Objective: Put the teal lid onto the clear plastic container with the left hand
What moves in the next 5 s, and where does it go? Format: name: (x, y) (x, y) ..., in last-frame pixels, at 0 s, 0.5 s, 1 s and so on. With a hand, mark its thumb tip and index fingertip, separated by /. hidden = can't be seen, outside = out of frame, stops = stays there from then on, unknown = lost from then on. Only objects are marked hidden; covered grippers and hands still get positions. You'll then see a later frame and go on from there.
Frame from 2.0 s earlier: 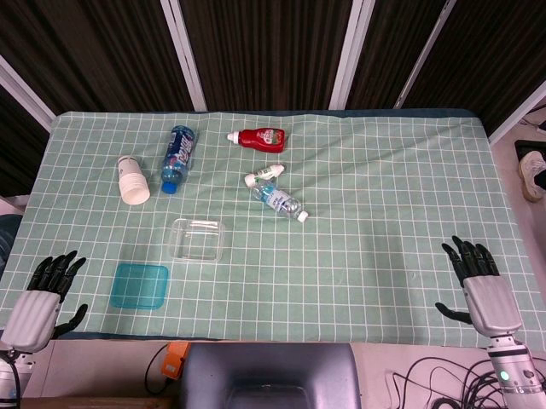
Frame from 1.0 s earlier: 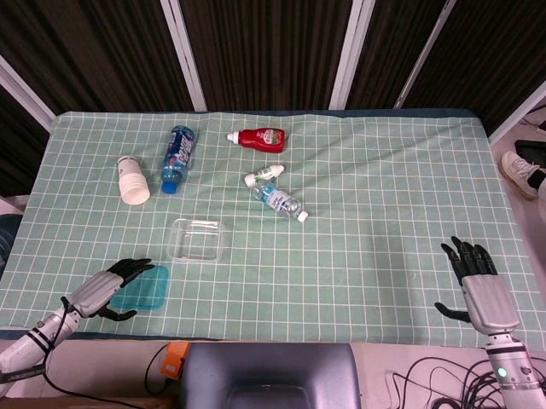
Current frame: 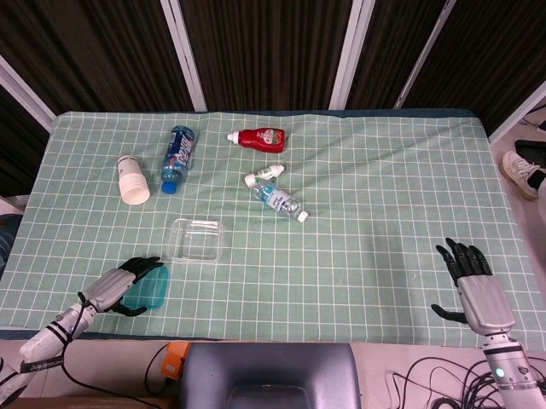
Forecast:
teal lid: (140, 286) (140, 285) (139, 285) (137, 285) (134, 286) (134, 269) (162, 247) (183, 235) (192, 236) stops
left robot hand: (146, 308)/(163, 263) (149, 310)/(166, 266) (150, 310)/(166, 266) (149, 308)/(165, 262) (146, 310)/(161, 263) (144, 294)/(158, 243) (170, 272)/(187, 222) (192, 258)/(209, 211) (201, 258)/(217, 212) (203, 262)/(219, 216) (202, 263)/(218, 218)

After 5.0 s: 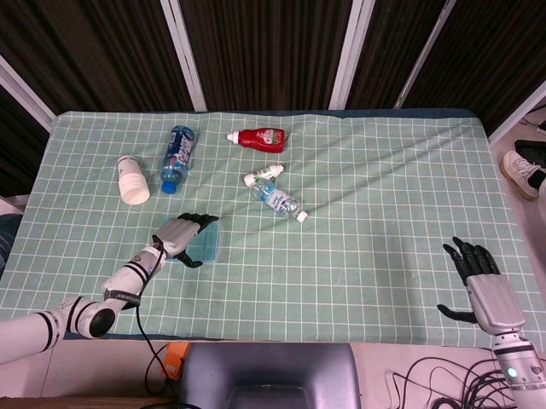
robot's left hand: (199, 250) (201, 251) (202, 251) (204, 250) (202, 251) (201, 252) (202, 252) (207, 244) (206, 235) (207, 234) (208, 231)

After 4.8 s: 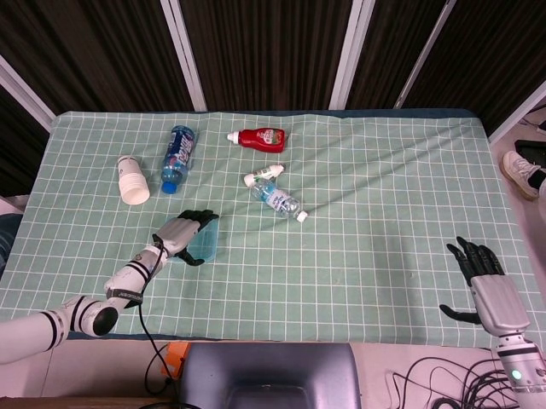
left robot hand: (204, 261)/(218, 216) (200, 263)/(217, 216) (199, 268)/(217, 221) (195, 267)/(215, 223) (195, 267)/(214, 224) (189, 263)/(208, 218) (175, 268)/(192, 222) (172, 267)/(188, 222) (169, 266)/(185, 222) (170, 268)/(187, 224) (170, 279)/(189, 233)

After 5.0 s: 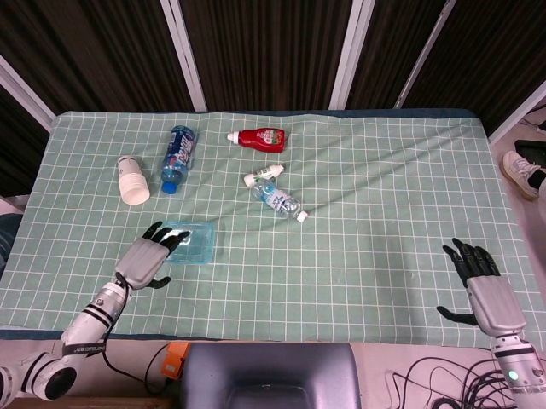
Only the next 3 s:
left robot hand: (170, 279)/(189, 233) (169, 286)/(189, 243) (167, 289)/(188, 245) (166, 291)/(187, 246) (166, 289)/(186, 246) (166, 290)/(185, 245) (166, 281)/(184, 235)

